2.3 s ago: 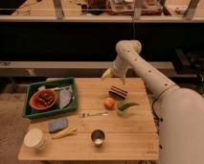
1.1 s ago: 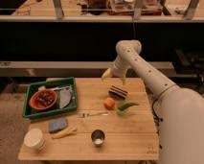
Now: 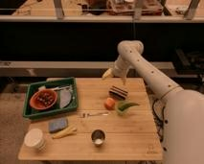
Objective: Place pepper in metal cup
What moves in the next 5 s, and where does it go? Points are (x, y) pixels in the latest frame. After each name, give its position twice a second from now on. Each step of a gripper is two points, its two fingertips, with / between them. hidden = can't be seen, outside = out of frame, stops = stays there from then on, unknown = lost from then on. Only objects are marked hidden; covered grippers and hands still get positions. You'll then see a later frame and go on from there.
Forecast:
green chili pepper: (127, 106) (127, 106) (127, 106) (127, 106) (127, 106) (127, 106) (127, 106) (126, 106) (125, 105) (125, 101) (124, 97)
light green cup: (122, 108) (122, 108) (122, 108) (122, 108) (122, 108) (122, 108) (122, 108) (121, 108) (120, 108) (125, 106) (128, 104)
robot's right gripper: (122, 84)/(103, 80) (126, 87)/(107, 83) (133, 90)/(114, 86) (140, 97)/(121, 91) (142, 102)/(123, 95) (144, 104)/(125, 98) (142, 106)/(123, 100) (137, 106)/(125, 102) (133, 105)/(128, 103) (129, 99)/(124, 97) (122, 93)/(117, 92)

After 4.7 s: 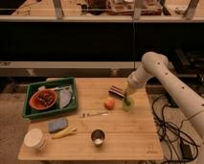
green chili pepper: (126, 99) (123, 95) (120, 92) (114, 91) (111, 93) (110, 93) (109, 93) (109, 93) (107, 99) (105, 106) (104, 113)
robot's right gripper: (126, 96)/(121, 94) (121, 92)/(116, 90) (120, 89)/(115, 87) (114, 86)/(109, 85) (111, 90)/(105, 88) (110, 91)/(104, 89) (110, 91)/(104, 89) (109, 91)/(104, 90) (107, 96)/(101, 94) (104, 103)/(98, 101) (104, 110)/(97, 109)

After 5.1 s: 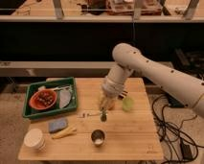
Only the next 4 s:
green chili pepper: (104, 115) (102, 121) (102, 125) (104, 130) (103, 131) (101, 134) (100, 135) (99, 134) (98, 134)
robot's right gripper: (104, 112)/(97, 110) (102, 118)/(95, 117) (103, 122)/(96, 121) (104, 126)/(97, 125) (103, 129)/(96, 128) (101, 132)/(94, 131) (101, 133)/(94, 132) (104, 132)/(88, 130) (108, 130)/(82, 127)

